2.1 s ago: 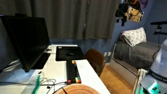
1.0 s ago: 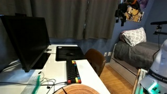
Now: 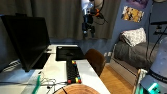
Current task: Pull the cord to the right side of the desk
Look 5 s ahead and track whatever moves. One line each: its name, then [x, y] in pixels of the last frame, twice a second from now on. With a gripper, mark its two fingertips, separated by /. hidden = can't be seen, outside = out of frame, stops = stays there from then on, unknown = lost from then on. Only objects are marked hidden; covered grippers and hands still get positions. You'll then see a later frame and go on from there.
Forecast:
gripper: [93, 37]/[87, 36] [86, 41]/[80, 40] [86, 41]/[80, 40] [84, 50]/[78, 50] [80, 58]/[76, 58] [79, 58]/[75, 58] [66, 62]/[61, 65] [61, 65]/[56, 69] [56, 65]/[50, 68] [52, 68]/[46, 72] [48, 70]/[41, 74]

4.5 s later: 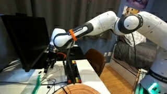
black earphone cord: [46, 81] [46, 81] [46, 81] [46, 81] [46, 81] [46, 80] [48, 78] [51, 78] [53, 77] [58, 73] [57, 69]
gripper: [52, 68]/[46, 72] [48, 70]/[42, 74] [45, 72]/[42, 74] [43, 72]/[43, 72] [41, 71]/[41, 71] [43, 68]/[43, 68] [56, 62]/[55, 63] [66, 59]/[66, 59] [68, 55]/[68, 55] [72, 38]/[72, 38] [75, 26]/[75, 26]

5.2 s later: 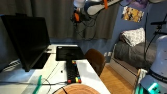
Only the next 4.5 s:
gripper: [76, 25]/[76, 25] [76, 25]/[76, 25] [79, 15]/[79, 15] [83, 5]/[83, 5] [84, 13]/[84, 13] [83, 25]/[83, 25] [84, 36]/[84, 36] [84, 42]/[84, 42] [84, 42]/[80, 41] [82, 39]/[74, 38]

